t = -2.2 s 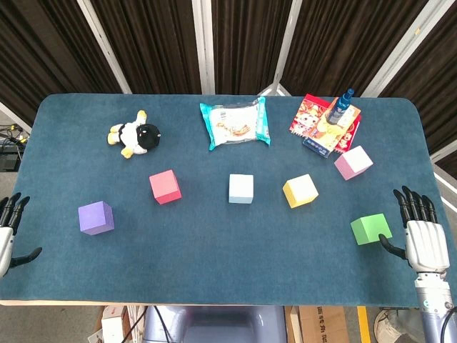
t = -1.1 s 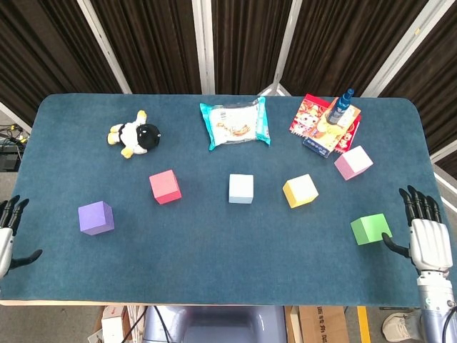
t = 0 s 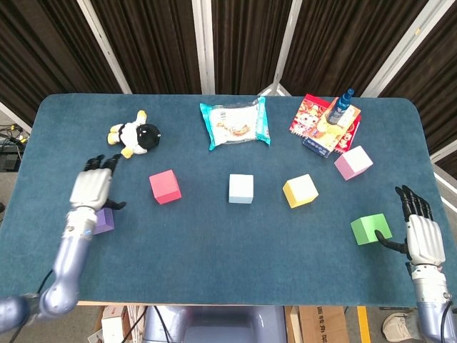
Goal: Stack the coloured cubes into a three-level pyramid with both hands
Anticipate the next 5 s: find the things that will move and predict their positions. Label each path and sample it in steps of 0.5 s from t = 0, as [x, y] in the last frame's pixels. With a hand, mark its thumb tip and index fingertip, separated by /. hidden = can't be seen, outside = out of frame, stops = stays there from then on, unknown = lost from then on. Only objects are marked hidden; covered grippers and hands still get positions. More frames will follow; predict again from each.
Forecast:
red cube: [165, 186] [165, 186] [165, 186] [179, 185] [196, 185] [206, 186] [211, 188] [214, 188] stops
left robot hand: [125, 204]/[120, 154] [152, 202]/[150, 156] [161, 201]/[161, 159] [175, 197]/[180, 160] [191, 196]/[201, 160] [200, 197]/[211, 162] [206, 198]/[218, 164] [209, 198]/[222, 164] [211, 198]/[223, 163] [208, 205]/[222, 165] [198, 198]/[213, 158]

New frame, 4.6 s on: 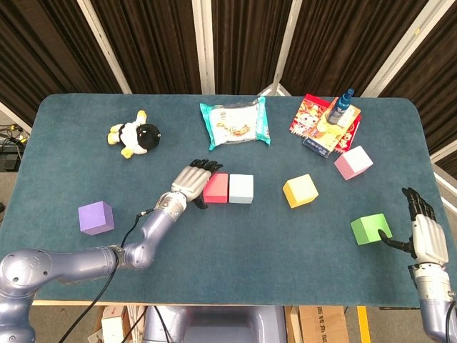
left robot hand: [207, 207]/[222, 165] [196, 196]/[210, 156] [193, 189]/[207, 151] [201, 190]/[215, 154] [204, 193]/[219, 157] [194, 191]/[207, 156] [141, 183]/[138, 133] [94, 188]/[80, 133] [65, 190]/[45, 132] [65, 189]/[43, 131] [64, 187]/[40, 129]
right robot hand: [379, 230]/[402, 189] [379, 230]/[402, 189] [379, 230]/[403, 188] [380, 229]/[404, 188] [380, 230]/[405, 189] [383, 231]/[408, 190] [388, 228]/[413, 186] [347, 212]/[354, 167] [319, 204]/[314, 158] [312, 207]/[307, 165] [306, 205]/[301, 164]

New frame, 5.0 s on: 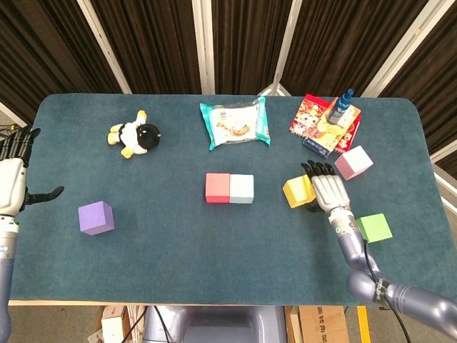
yellow cube: [300, 191] [296, 191] [294, 193] [291, 191] [282, 187] [272, 186] [267, 188] stops
right robot hand: [306, 205]/[301, 164] [294, 203]/[291, 162] [292, 205]/[291, 165] [291, 204]/[290, 163] [283, 199]/[276, 158] [275, 198]/[260, 158] [269, 200]/[255, 161] stops

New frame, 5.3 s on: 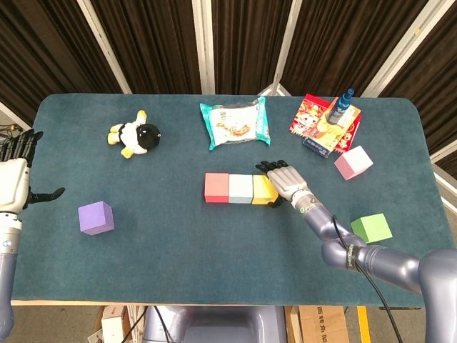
right robot hand: [268, 204]/[256, 166] [273, 208]/[261, 165] [300, 215]/[293, 174] [303, 232]/[296, 191] [294, 236]/[285, 196] [288, 234]/[279, 195] [284, 235]/[277, 195] [292, 231]/[287, 190] [310, 227]/[308, 184] [333, 230]/[342, 189] [349, 232]/[365, 194]

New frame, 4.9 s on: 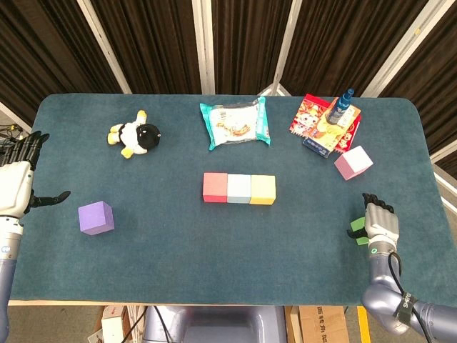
green cube: [371, 229] [370, 230] [368, 232] [355, 212] [340, 200] [330, 201] [323, 204] [323, 204] [323, 204] [323, 204] [321, 201]
right robot hand: [348, 231]/[363, 194] [354, 234]/[371, 196] [356, 235]/[374, 198] [345, 219]/[356, 177] [334, 210]/[332, 167] [325, 212]/[313, 169] [321, 213]/[303, 175] [317, 218]/[305, 178] [316, 219]/[318, 177] [317, 221]/[325, 181] [316, 214]/[323, 174]

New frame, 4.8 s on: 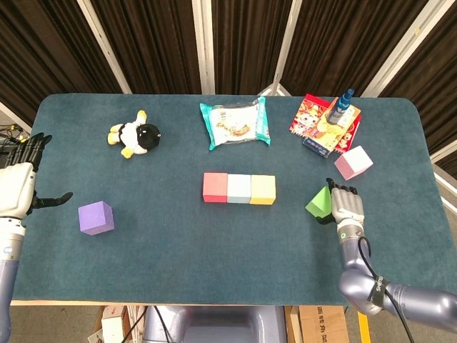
green cube: [323, 204] [317, 196] [308, 188] [284, 180] [265, 182] [258, 181] [255, 180] stops
right robot hand: [317, 218]/[327, 179] [314, 209]/[318, 168] [308, 200]/[305, 156] [286, 192]/[275, 147] [267, 194]/[253, 151] [261, 193]/[245, 151] [258, 192]/[242, 151] [257, 193]/[239, 152] stops

